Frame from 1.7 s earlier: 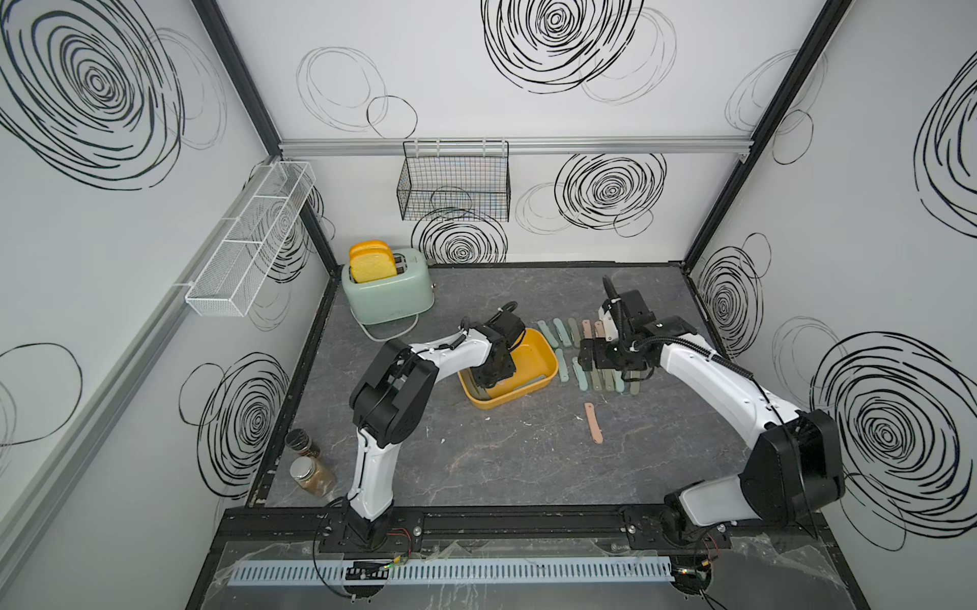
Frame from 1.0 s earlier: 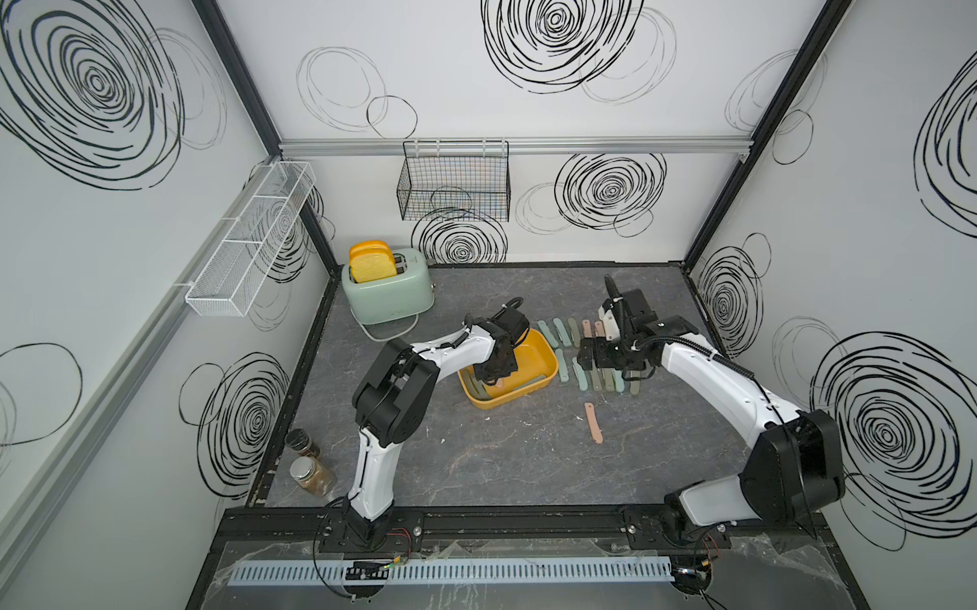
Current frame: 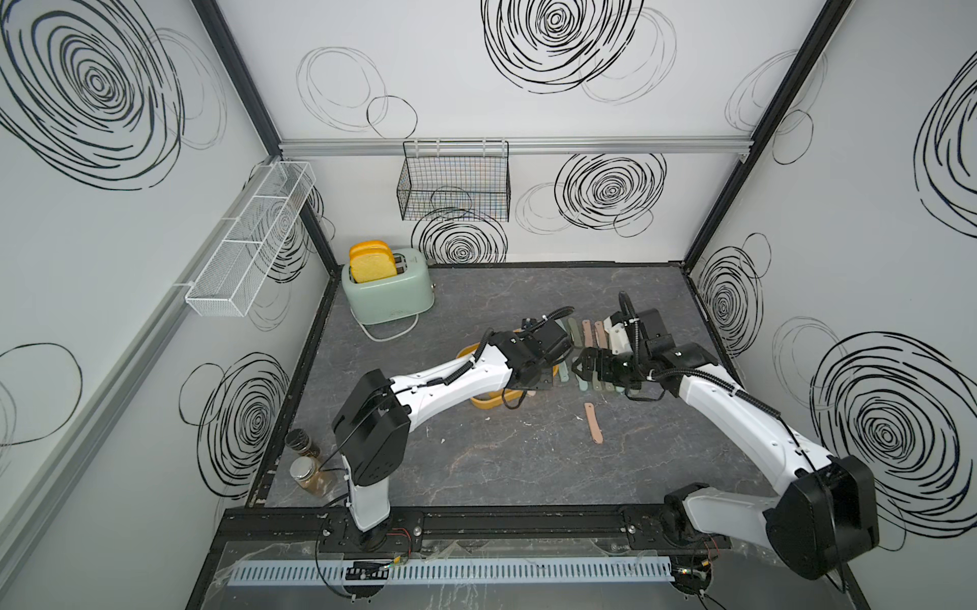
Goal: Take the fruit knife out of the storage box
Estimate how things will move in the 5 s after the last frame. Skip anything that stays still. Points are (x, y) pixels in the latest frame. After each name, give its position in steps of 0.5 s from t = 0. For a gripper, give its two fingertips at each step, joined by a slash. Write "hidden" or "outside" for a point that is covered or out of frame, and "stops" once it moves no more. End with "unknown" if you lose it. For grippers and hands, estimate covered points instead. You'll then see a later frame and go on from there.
olive green fruit knife: hidden hidden (479, 386) (481, 387) (483, 388) (484, 389) (484, 389) (486, 387) (492, 382) (494, 370) hidden
left gripper: (533, 387)/(542, 387) (543, 410)/(553, 410) (554, 433)/(563, 433) (527, 418)/(537, 419) (500, 404)/(511, 405) (478, 392)/(490, 393) (477, 392)/(490, 393) (480, 390)/(492, 391) (488, 383)/(497, 383) (489, 370)/(498, 371) (525, 367)/(534, 368)
right gripper: (572, 372)/(579, 352) (587, 398)/(594, 379) (601, 424)/(609, 406) (581, 409)/(588, 390) (561, 393)/(568, 375) (545, 381)/(551, 363) (545, 381)/(551, 363) (545, 381)/(552, 362) (547, 379)/(553, 361) (548, 377)/(554, 358) (560, 382)/(568, 363)

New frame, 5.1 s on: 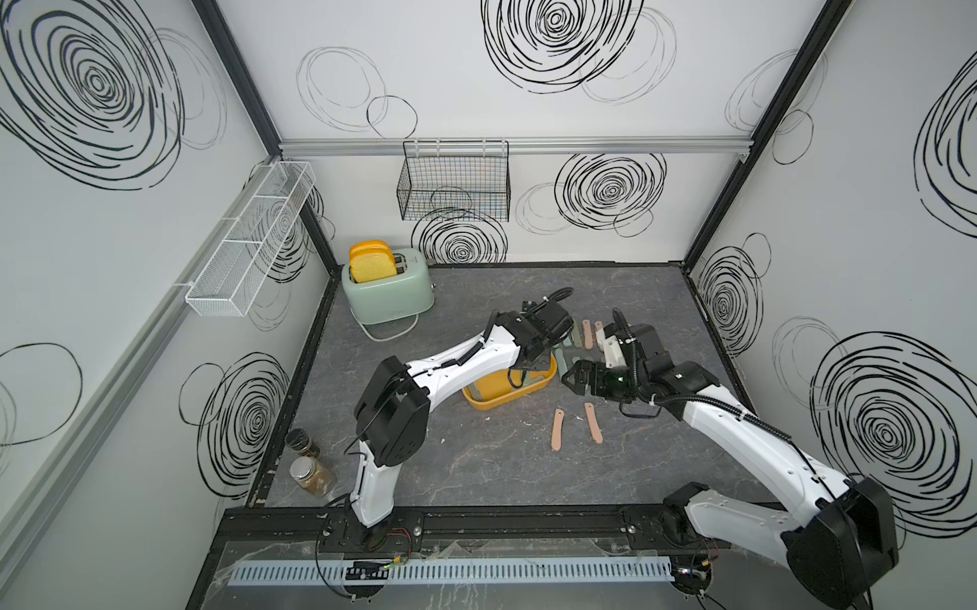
olive green fruit knife: (473, 387) (471, 385) (470, 384) hidden (473, 387) (473, 387) (473, 387) (476, 387) (482, 386) (503, 381) (502, 364)
left gripper: (534, 366)/(544, 368) (557, 413)/(566, 415) (563, 429)/(576, 431) (567, 422)/(581, 424) (546, 385)/(558, 386) (519, 371)/(531, 371) (494, 377)/(506, 376) (482, 382)/(495, 381) (479, 385)/(493, 385) (500, 383)/(510, 383) (498, 364)/(507, 364)
right gripper: (563, 383)/(571, 364) (591, 411)/(599, 391) (602, 424)/(610, 404) (603, 423)/(612, 404) (590, 402)/(599, 384) (574, 387)/(583, 369) (559, 378)/(567, 360) stops

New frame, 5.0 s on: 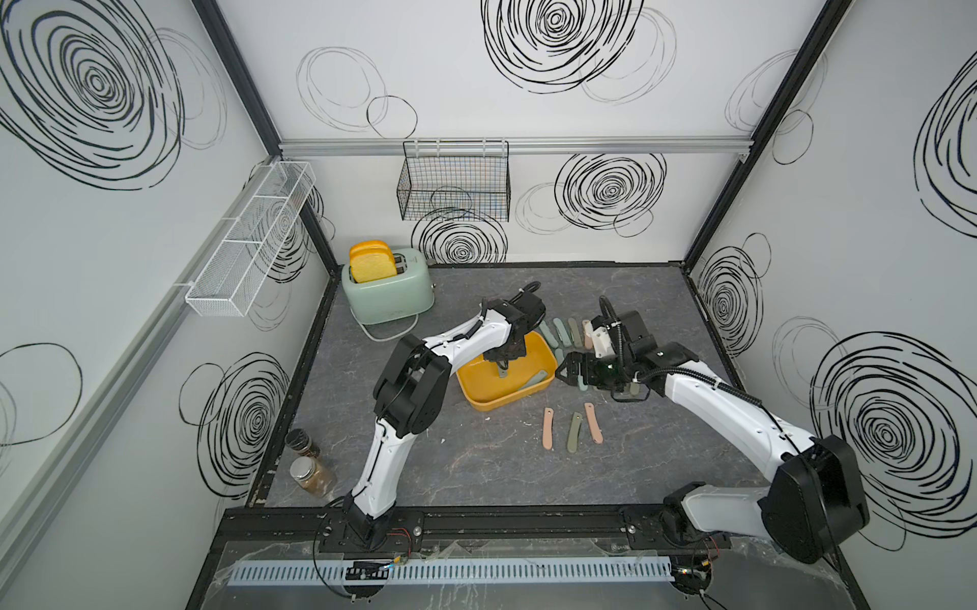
olive green fruit knife: (502, 364) (502, 363) (544, 386) (571, 402) (599, 419) (611, 425) stops
left gripper: (498, 364)/(507, 364) (498, 363)/(507, 363) (539, 383)/(548, 383) (567, 398)/(577, 398) (595, 413)/(607, 413) (583, 379)/(590, 375) (545, 313)/(542, 300) (458, 338)/(455, 321) (447, 336)/(443, 319) (455, 334)/(452, 318) (461, 344)/(459, 329)
right gripper: (556, 377)/(563, 357) (556, 374)/(563, 354) (576, 386)/(585, 368) (595, 403)/(604, 384) (615, 420)/(624, 401) (609, 414)/(618, 394) (586, 392)/(595, 372) (576, 363)/(583, 343) (563, 380)/(567, 362) (551, 388)/(554, 374) (535, 370)/(538, 359)

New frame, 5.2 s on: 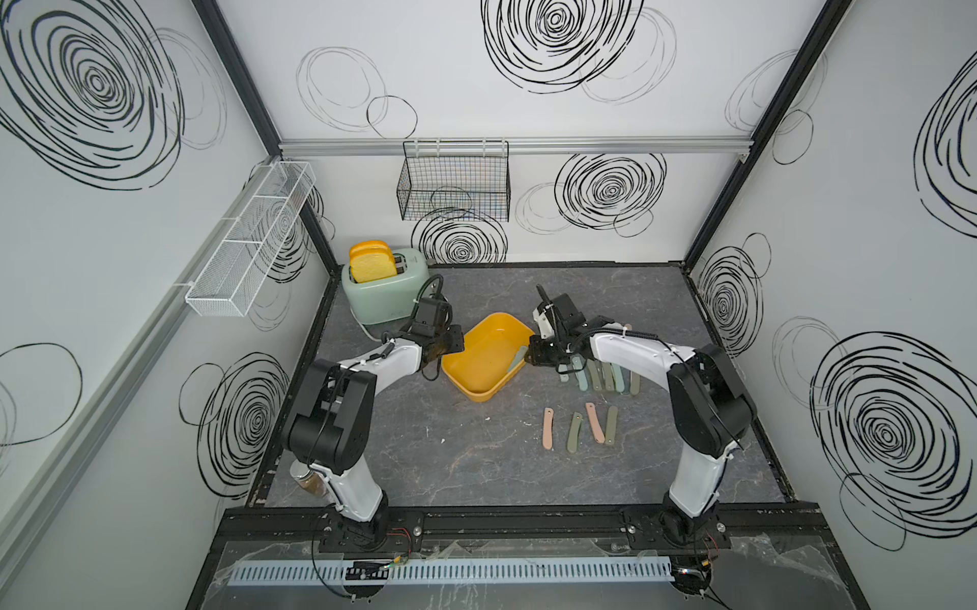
yellow storage box: (489, 357) (487, 354) (504, 359) (509, 360) (511, 359) (512, 358) (498, 358) (482, 359) stops
left gripper: (463, 349)/(461, 335) (461, 361)/(460, 348) (478, 381)/(477, 366) (472, 386)/(472, 367) (462, 384)/(462, 359) (456, 383)/(456, 355) (449, 380)/(449, 353) (442, 377)/(440, 350) stops
right gripper: (527, 360)/(530, 349) (504, 337)/(508, 328) (502, 337)/(505, 326) (499, 348)/(495, 334) (501, 357)/(495, 340) (500, 357)/(493, 340) (478, 358)/(474, 343) (463, 359)/(459, 344) (477, 354)/(471, 339) (487, 351)/(481, 337) (487, 354)/(481, 340)

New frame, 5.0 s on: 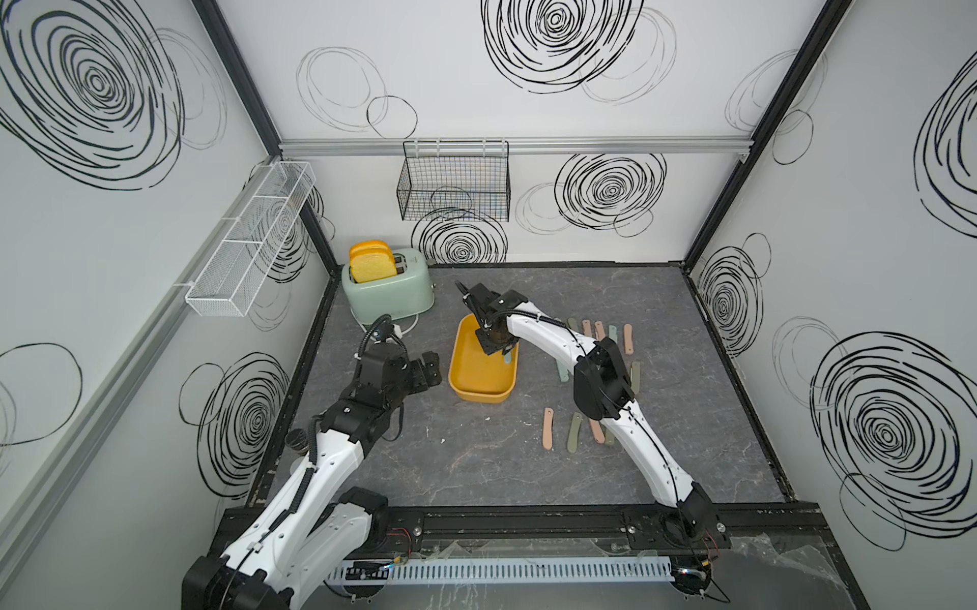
left gripper: (440, 381)/(438, 354) (440, 381)/(438, 354) (443, 381)/(441, 354) (473, 359)/(471, 339) (506, 349)/(510, 338) (519, 348)/(523, 339) (522, 342)/(527, 334) (502, 342)/(508, 332) (513, 354)/(519, 346) (499, 346)/(507, 341) (476, 343)/(482, 337)
right gripper: (487, 354)/(481, 340) (489, 357)/(482, 343) (485, 355)/(479, 340) (515, 340)/(512, 323) (535, 347)/(535, 327) (535, 346)/(536, 326) (534, 345)/(536, 325) (530, 346)/(531, 326) (528, 345)/(530, 326) (525, 342)/(527, 324) (510, 337)/(509, 319)

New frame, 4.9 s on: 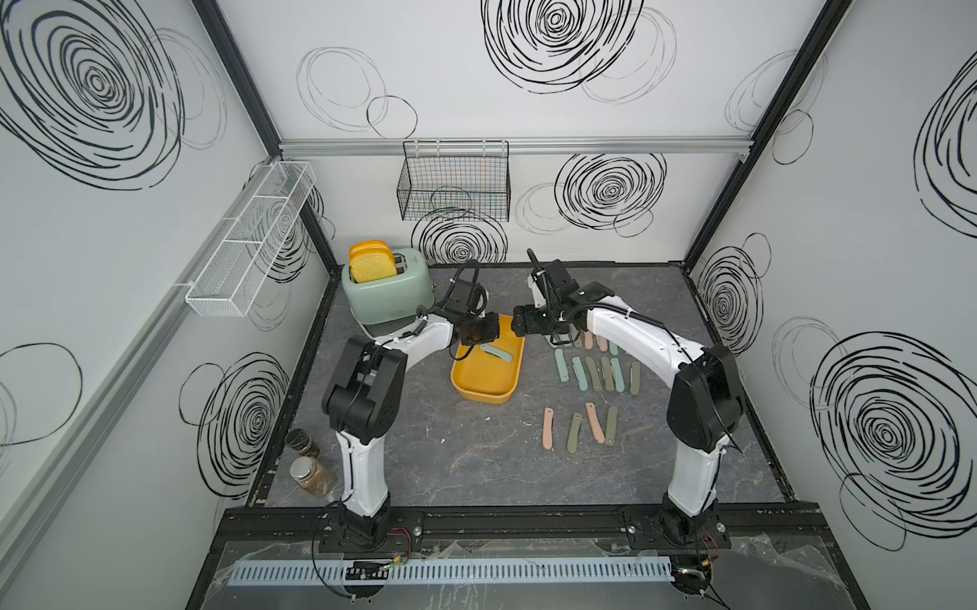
light teal fruit knife: (496, 352) (496, 352) (498, 352) (500, 354) (497, 353) (497, 353) (498, 354) (498, 353) (500, 351) (528, 358) (548, 366)
left gripper: (487, 342)/(496, 339) (433, 349)/(427, 331) (434, 354)/(429, 334) (436, 354)/(432, 334) (440, 355)/(437, 335) (444, 358)/(442, 338) (445, 363)/(444, 343) (446, 363)/(444, 343) (448, 364)/(447, 344) (462, 368)/(463, 349) (473, 372)/(476, 352)
right gripper: (514, 332)/(514, 314) (493, 354)/(487, 339) (484, 366)/(476, 351) (492, 360)/(484, 346) (491, 357)/(483, 342) (490, 352)/(482, 338) (492, 358)/(484, 345) (492, 357)/(485, 345) (496, 354)/(490, 343) (525, 361)/(520, 349) (544, 368)/(540, 354)

